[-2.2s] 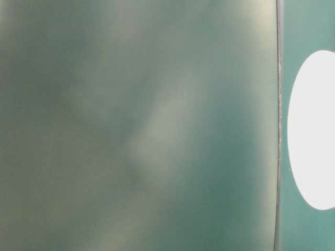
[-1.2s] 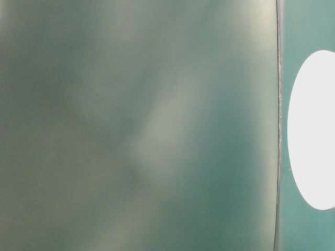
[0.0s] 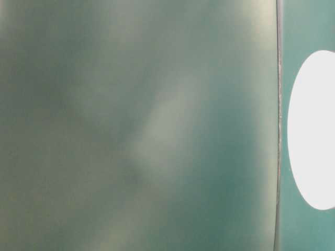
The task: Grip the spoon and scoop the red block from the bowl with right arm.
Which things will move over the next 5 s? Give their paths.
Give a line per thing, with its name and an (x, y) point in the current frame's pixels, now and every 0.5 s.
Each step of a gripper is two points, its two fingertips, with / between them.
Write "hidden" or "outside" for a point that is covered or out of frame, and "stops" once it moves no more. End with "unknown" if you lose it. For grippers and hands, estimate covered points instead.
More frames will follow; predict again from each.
red plastic spoon: hidden hidden hidden hidden hidden (299, 20) (234, 20) (190, 27) (196, 35) (226, 48) (252, 59)

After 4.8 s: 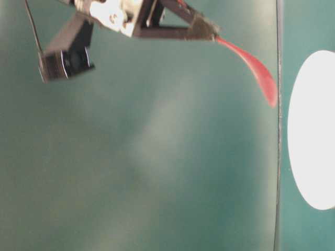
red plastic spoon: (245, 56) (263, 64) (282, 71) (300, 68) (304, 68) (306, 80) (307, 93) (308, 104) (309, 109) (310, 111) (311, 120)
black robot gripper: (214, 37)/(218, 32) (232, 48)/(236, 44) (252, 57)/(254, 54) (274, 57)/(274, 55) (286, 60)/(284, 58) (291, 73)/(289, 71) (293, 86)/(291, 84) (294, 96)/(292, 95) (296, 101)/(294, 99) (298, 102)/(296, 101) (297, 108)/(295, 107)

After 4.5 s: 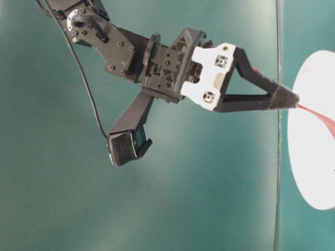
red plastic spoon: (310, 111) (311, 120) (311, 128) (314, 126) (316, 121) (316, 112) (320, 97) (303, 100) (300, 101) (266, 104) (232, 107)
small red-orange block: hidden hidden (331, 180) (332, 176) (329, 170) (325, 157) (330, 146) (302, 141) (299, 141) (265, 143) (230, 146)
black robot gripper: (298, 102)/(296, 101) (297, 108)/(295, 107) (297, 113)/(294, 113) (300, 110)/(298, 109) (299, 99)/(297, 98) (300, 86)/(298, 86) (309, 74)/(307, 74) (290, 68)/(292, 66) (287, 69)/(288, 66) (252, 71)/(255, 69) (216, 74)/(222, 71)

